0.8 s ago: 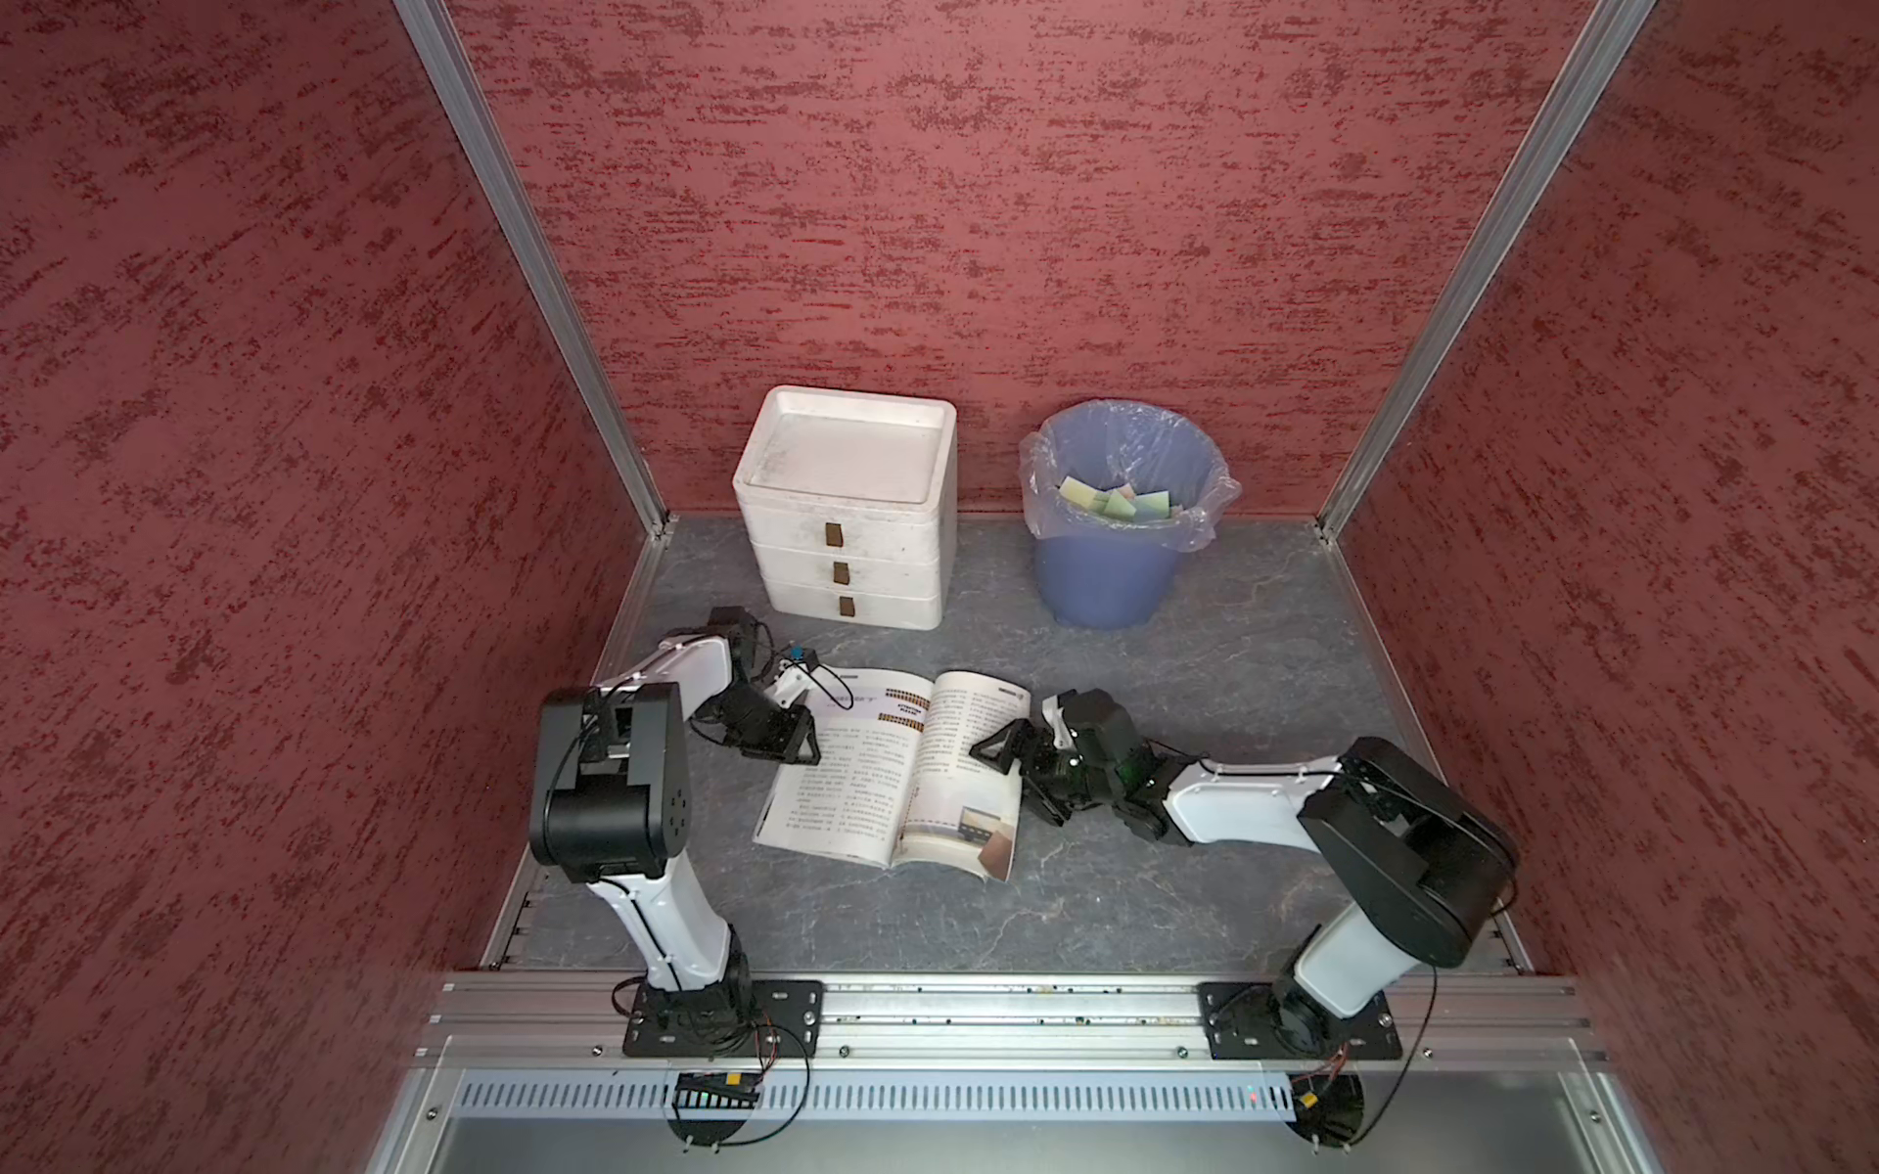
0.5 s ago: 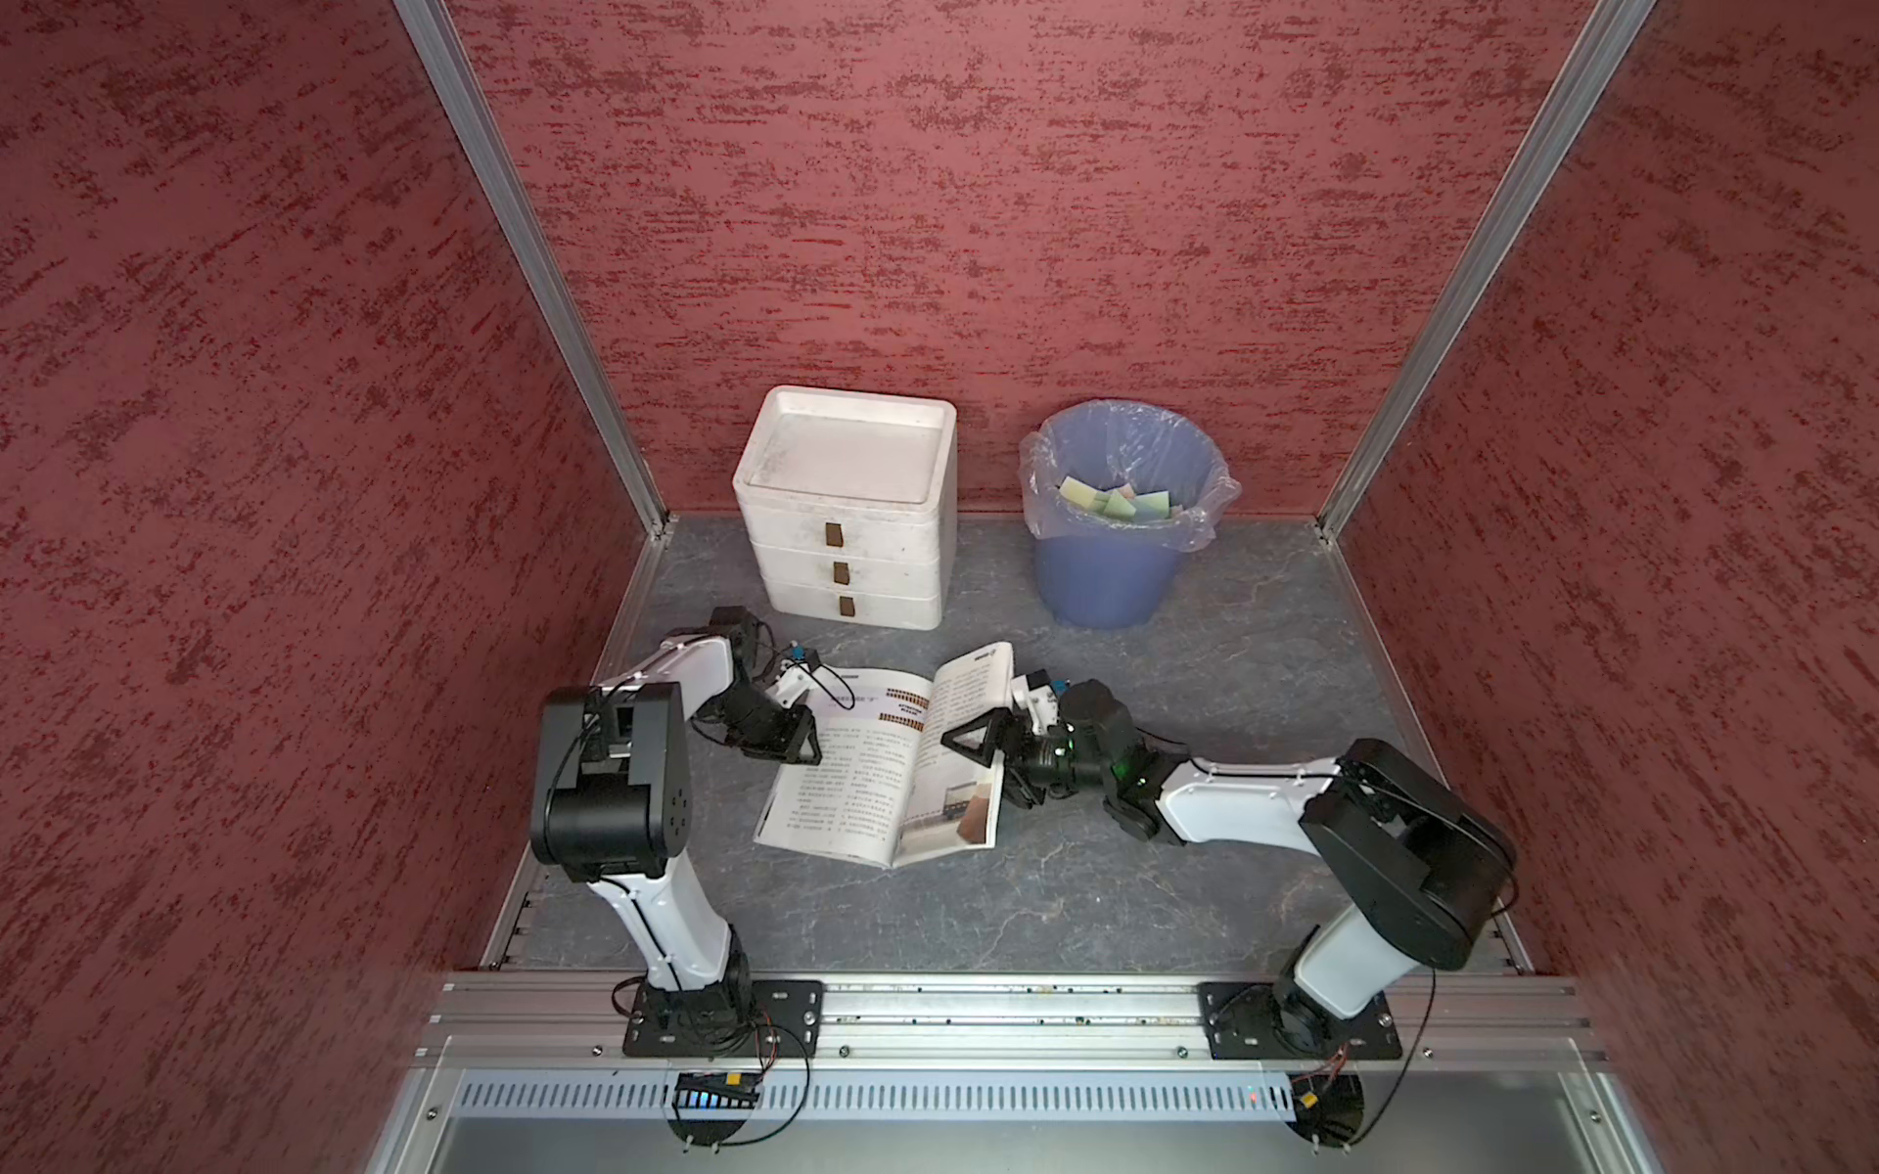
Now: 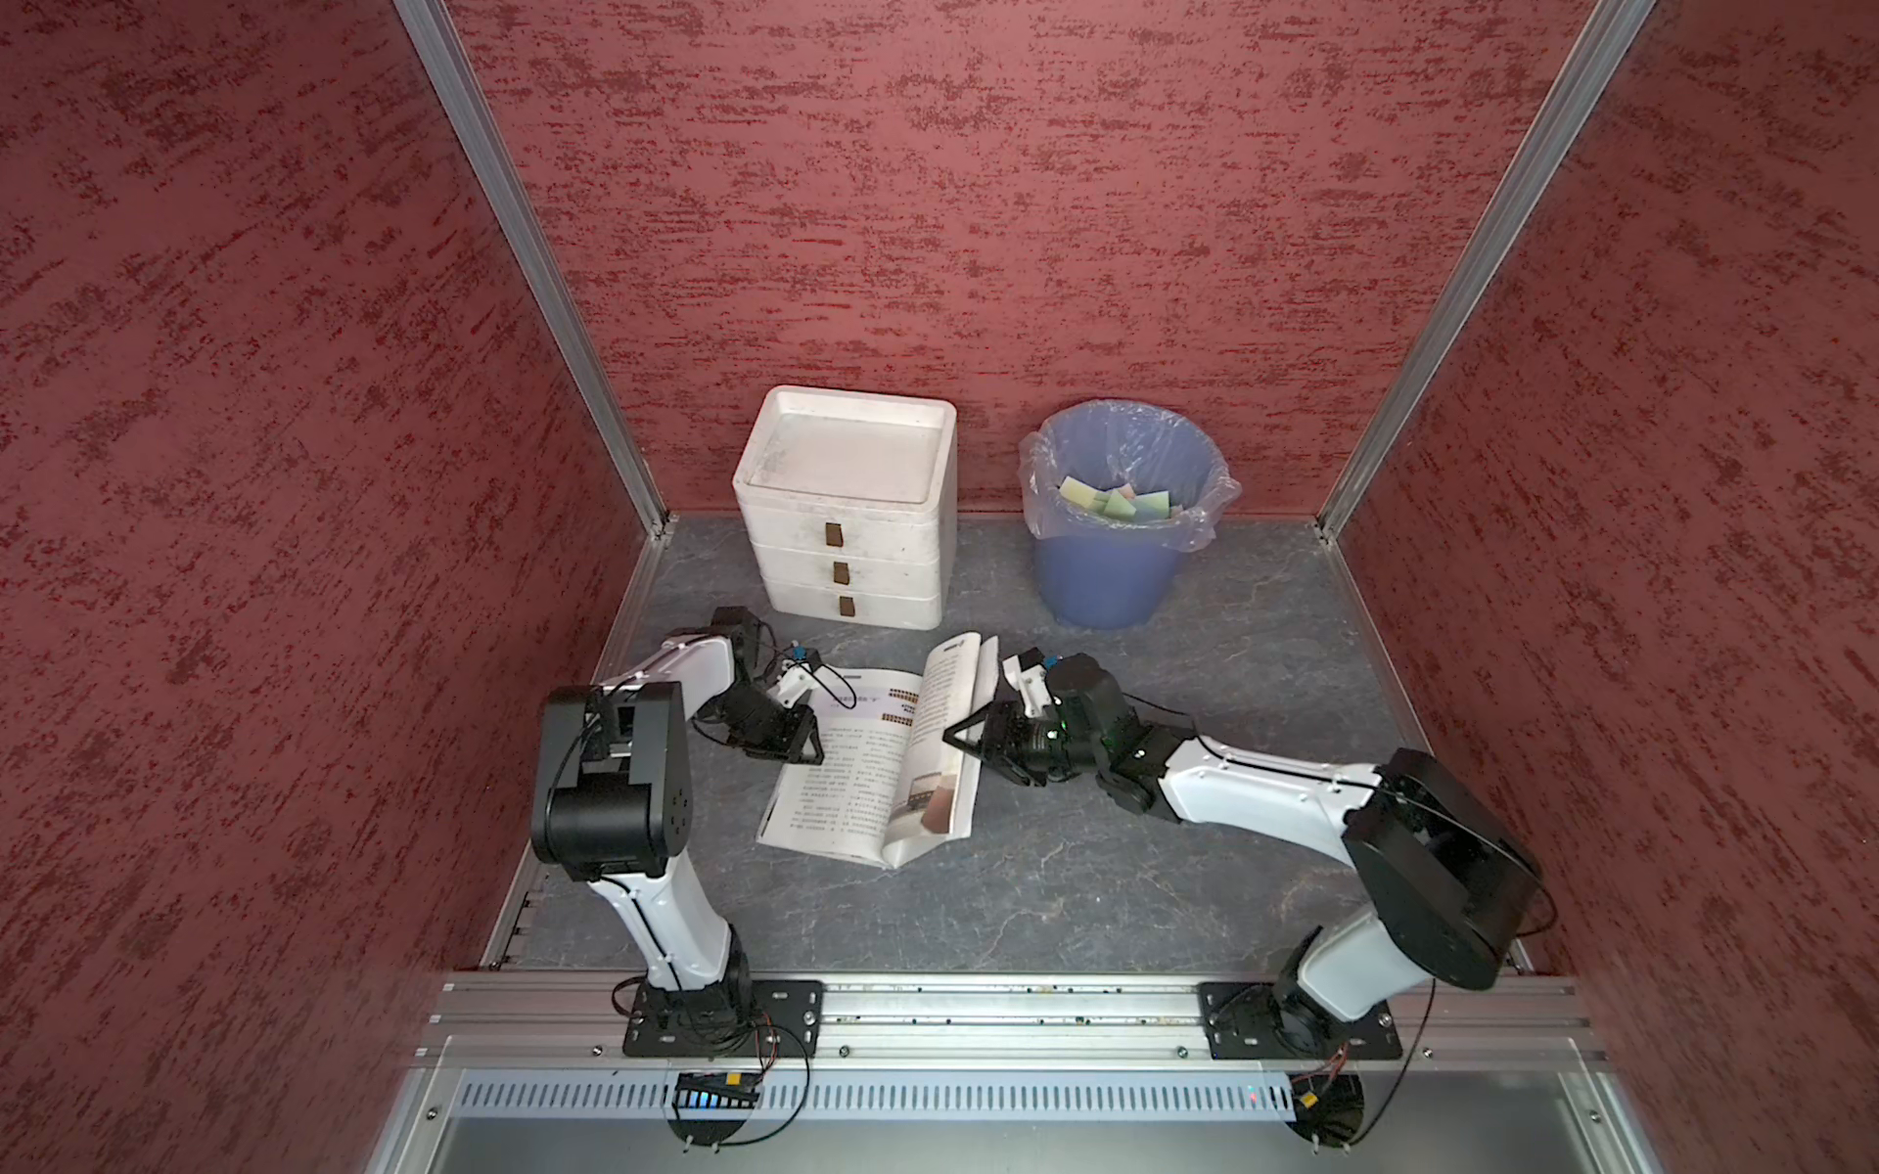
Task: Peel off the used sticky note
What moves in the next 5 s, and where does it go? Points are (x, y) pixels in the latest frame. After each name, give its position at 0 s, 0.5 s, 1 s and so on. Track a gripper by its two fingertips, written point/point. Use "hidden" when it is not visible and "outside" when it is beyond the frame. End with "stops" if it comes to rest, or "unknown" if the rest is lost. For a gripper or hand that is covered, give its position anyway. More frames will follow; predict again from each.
magazine: (887, 760) (922, 769) (971, 782) (985, 796) (983, 801) (983, 801) (975, 791) (967, 775) (1072, 775) (1183, 795) (1129, 821)
robot's left gripper: (802, 758)/(821, 761) (810, 760)/(828, 762) (818, 763)/(835, 765) (819, 759)/(837, 762) (881, 754)/(896, 760) (910, 779)/(924, 784) (905, 785)/(918, 791) (903, 785)/(916, 790) (858, 742)/(893, 752) (825, 730)/(871, 740) (816, 726)/(863, 737)
robot's right gripper: (944, 735)/(964, 751) (1006, 764)/(1008, 764) (1051, 767)/(1053, 767) (931, 757)/(987, 760) (1018, 749)/(1067, 770) (1024, 778)/(1069, 804) (1007, 767)/(1044, 795) (982, 746)/(988, 754) (1051, 750)/(1056, 752) (1217, 764)/(1225, 764) (1061, 801)/(1067, 800)

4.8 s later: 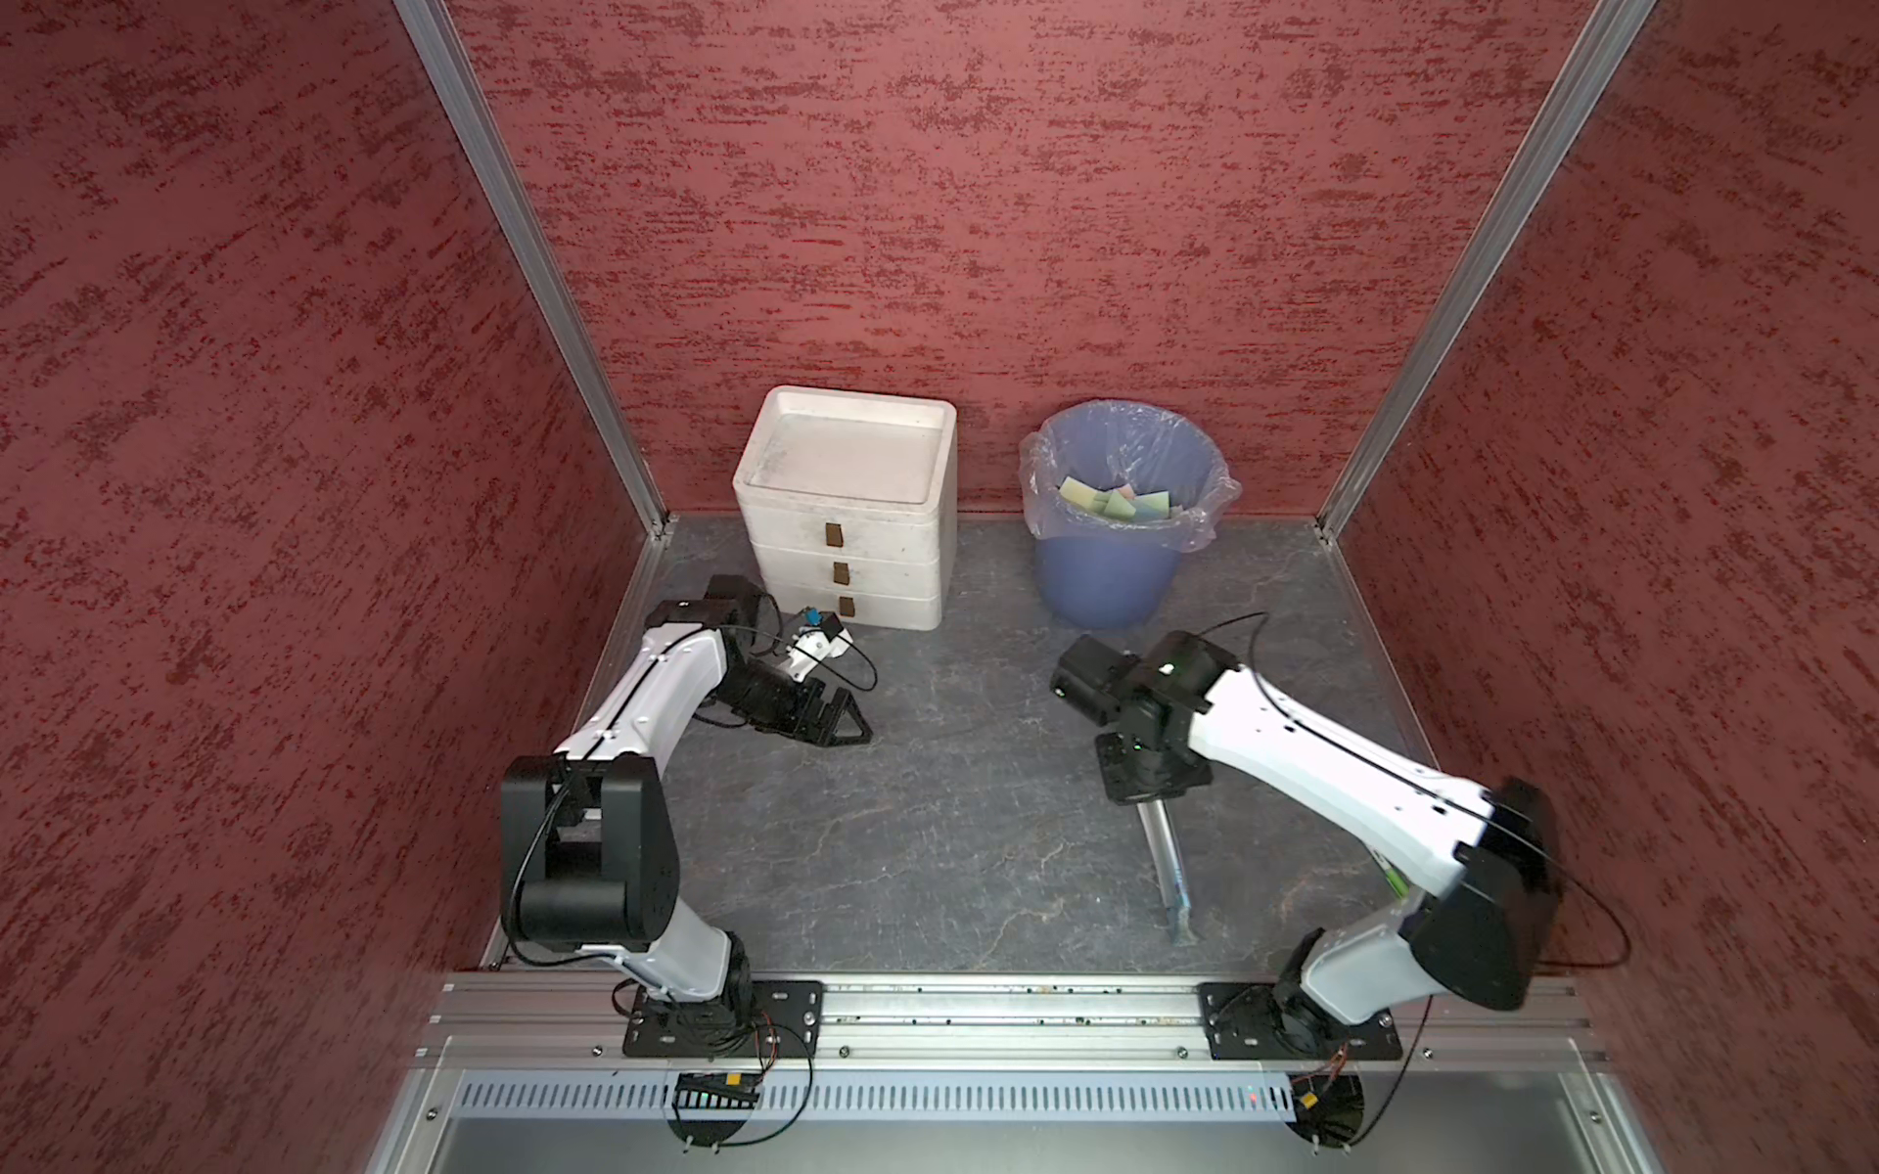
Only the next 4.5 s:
magazine: (1157, 822) (1086, 819) (1016, 816) (1007, 816) stops
robot's left gripper: (820, 727)/(867, 738) (814, 730)/(861, 741) (812, 733)/(859, 744) (800, 717)/(849, 725) (793, 712)/(843, 718) (774, 682)/(829, 680) (758, 666)/(815, 667) (753, 655)/(819, 661) (743, 646)/(809, 647) (743, 647)/(809, 648)
robot's right gripper: (1146, 786)/(1152, 785) (974, 795)/(992, 794) (917, 763)/(979, 768) (1026, 793)/(1083, 811) (1016, 767)/(1074, 786) (1173, 659)/(1247, 680) (1262, 677)/(1337, 706) (1215, 661)/(1288, 673) (1206, 650)/(1277, 658) (1205, 651)/(1277, 659)

